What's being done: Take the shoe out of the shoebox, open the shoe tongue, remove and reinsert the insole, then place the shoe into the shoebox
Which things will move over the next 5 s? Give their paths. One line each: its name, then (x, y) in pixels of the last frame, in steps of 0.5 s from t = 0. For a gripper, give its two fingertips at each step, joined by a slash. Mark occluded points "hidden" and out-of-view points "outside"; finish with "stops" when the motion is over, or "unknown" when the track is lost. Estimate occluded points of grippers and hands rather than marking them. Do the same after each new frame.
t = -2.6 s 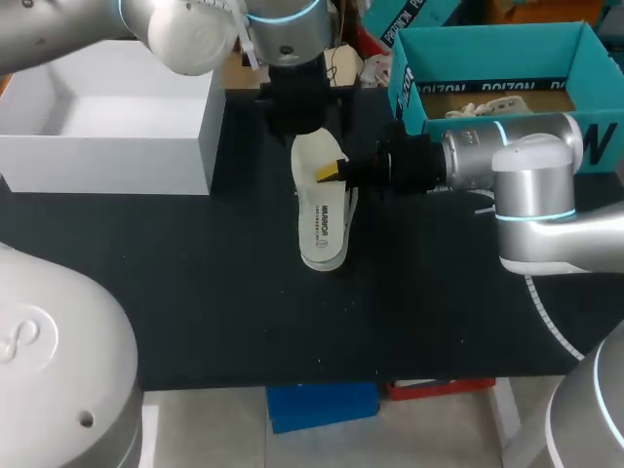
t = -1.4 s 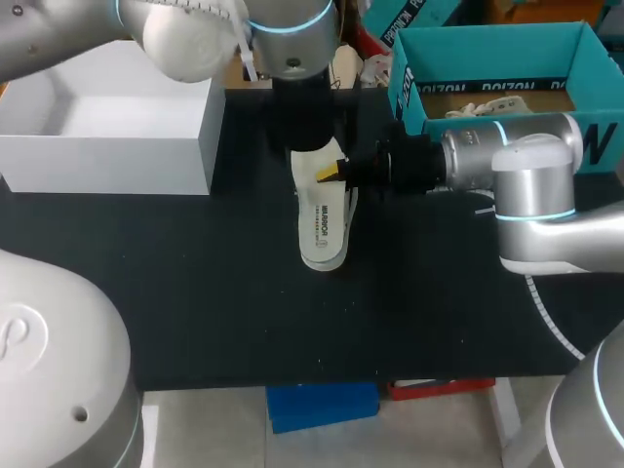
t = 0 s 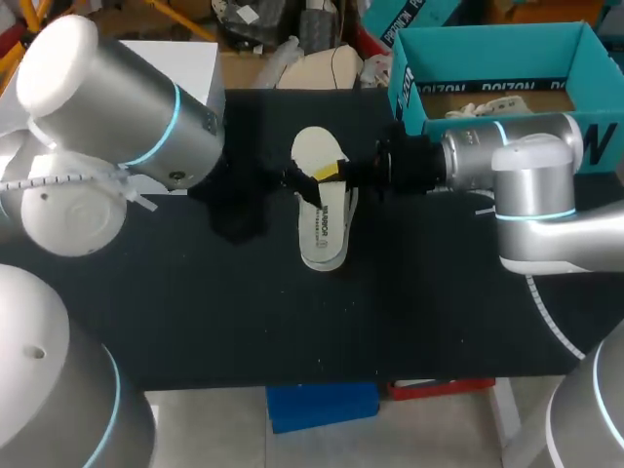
white insole: (321, 193) (321, 193) (321, 193) (321, 193) (321, 193) (321, 193) (320, 192) (320, 191) (312, 204) (306, 224) (303, 230)
robot's left gripper: (319, 206)/(273, 228) (311, 205)/(273, 232) (297, 195)/(271, 229) (278, 193)/(270, 227) (279, 201)/(278, 233) (298, 197)/(299, 220) (317, 195)/(319, 210) (326, 197)/(326, 199) (318, 210)/(318, 213) (309, 228)/(308, 230) (307, 241)/(306, 244)
robot's right gripper: (315, 179)/(315, 180) (315, 179)/(315, 180) (315, 179)/(315, 180) (315, 179)/(315, 180) (315, 179)/(315, 180) (315, 179)/(315, 180) (315, 179)/(315, 180) (315, 177)/(316, 179) (334, 176)/(343, 197) (349, 182)/(374, 205) (351, 194)/(379, 206)

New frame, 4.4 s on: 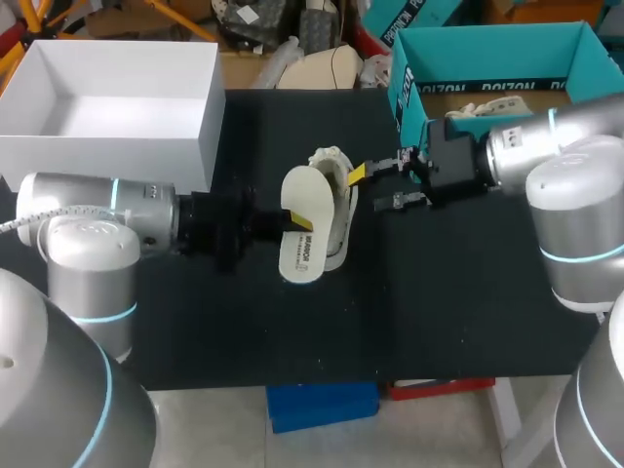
white insole: (306, 223) (303, 229) (305, 234) (306, 239) (309, 239) (321, 222) (326, 212) (327, 212) (327, 213) (329, 206) (330, 204)
robot's left gripper: (311, 229)/(310, 231) (308, 234)/(307, 237) (309, 248)/(308, 250) (307, 258)/(305, 260) (312, 249)/(310, 251) (326, 230)/(323, 231) (340, 213)/(329, 223) (336, 215)/(314, 234) (315, 241)/(313, 243) (317, 226)/(315, 228) (326, 221)/(325, 222)
robot's right gripper: (349, 182)/(371, 205) (350, 188)/(377, 205) (371, 203)/(399, 208) (388, 214)/(418, 218) stops

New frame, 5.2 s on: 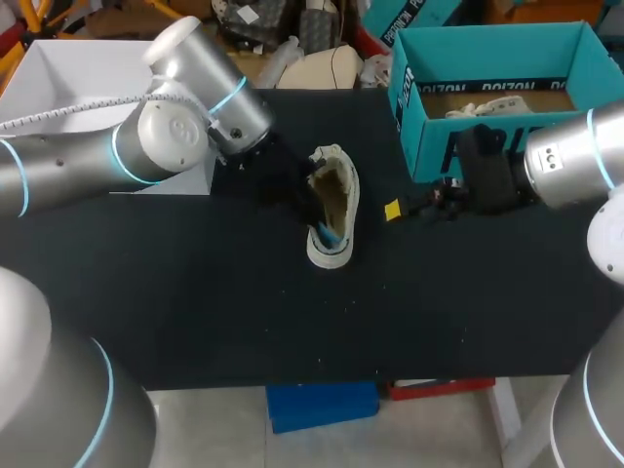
robot's left gripper: (327, 225)/(325, 226) (330, 231)/(322, 234) (341, 201)/(310, 211) (323, 221)/(323, 222) (322, 242)/(322, 242) (343, 215)/(343, 215) (317, 123)/(317, 123) (321, 144)/(321, 144) (325, 175)/(325, 175) (321, 184)/(320, 184) (284, 175)/(262, 204)

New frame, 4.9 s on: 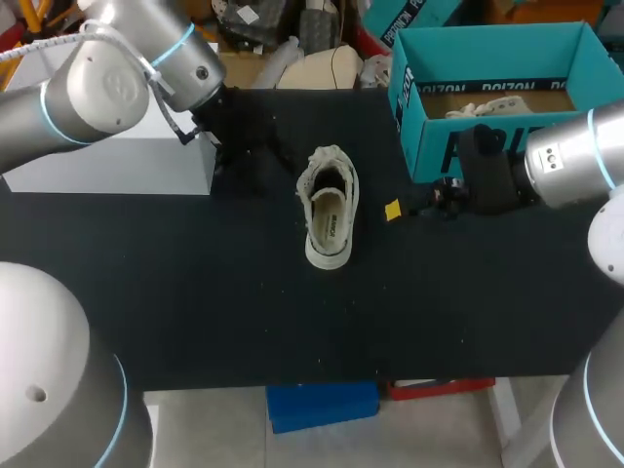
robot's left gripper: (294, 178)/(276, 200) (237, 179)/(220, 217) (221, 181)/(219, 216) stops
robot's right gripper: (387, 214)/(418, 218) (387, 214)/(418, 218) (388, 214)/(418, 218) (388, 214)/(418, 218) (376, 212)/(409, 212) (334, 198)/(377, 194) (330, 187)/(376, 178) (346, 191)/(382, 186) (339, 193)/(373, 190) (335, 206)/(352, 205) (341, 209)/(354, 208)

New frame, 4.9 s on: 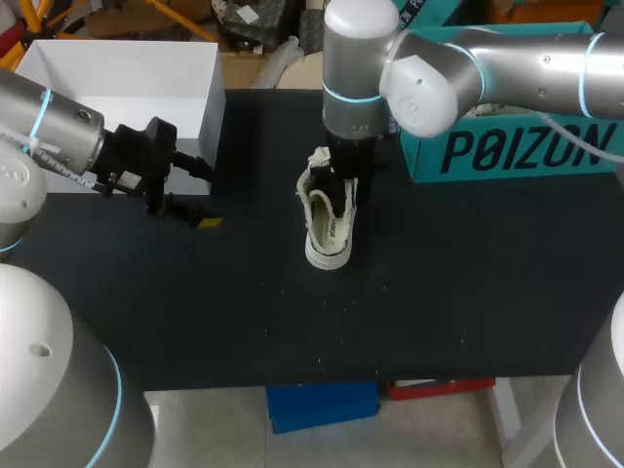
white insole: (330, 207) (330, 210) (340, 184) (358, 149) (368, 135) hidden hidden hidden hidden hidden hidden
black and white canvas sneaker: (328, 207) (329, 209) (339, 179) (356, 139) (386, 113) (447, 80) (496, 45) (506, 32) (506, 37) (499, 53) (492, 67)
robot's right gripper: (340, 208)/(354, 207) (348, 208)/(349, 208) (358, 175)/(359, 175) (379, 113)/(379, 113) (379, 108)/(379, 107) (453, 53)/(453, 53) (514, 15)/(514, 15) (514, 9)/(514, 9) (503, 17)/(503, 16) (500, 39)/(500, 38) (494, 55)/(493, 54)

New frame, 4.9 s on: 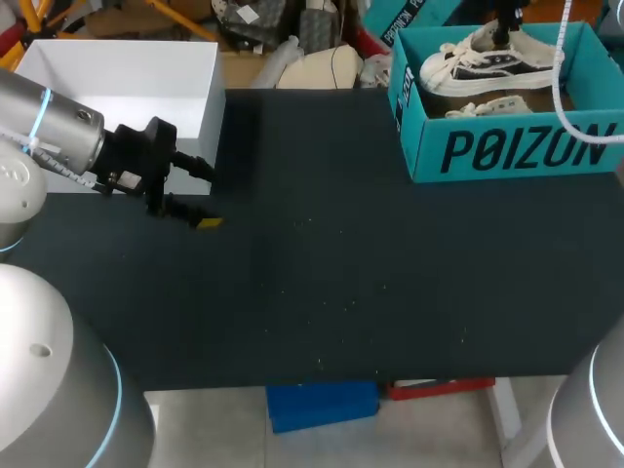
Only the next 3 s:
black and white canvas sneaker: (492, 64) (490, 78) (488, 92) stops
robot's right gripper: (494, 51)/(494, 51) (491, 68)/(491, 68) (489, 80)/(489, 79) (496, 76)/(493, 64) (492, 50)/(492, 41) (464, 38)/(469, 30) (422, 78)/(434, 70)

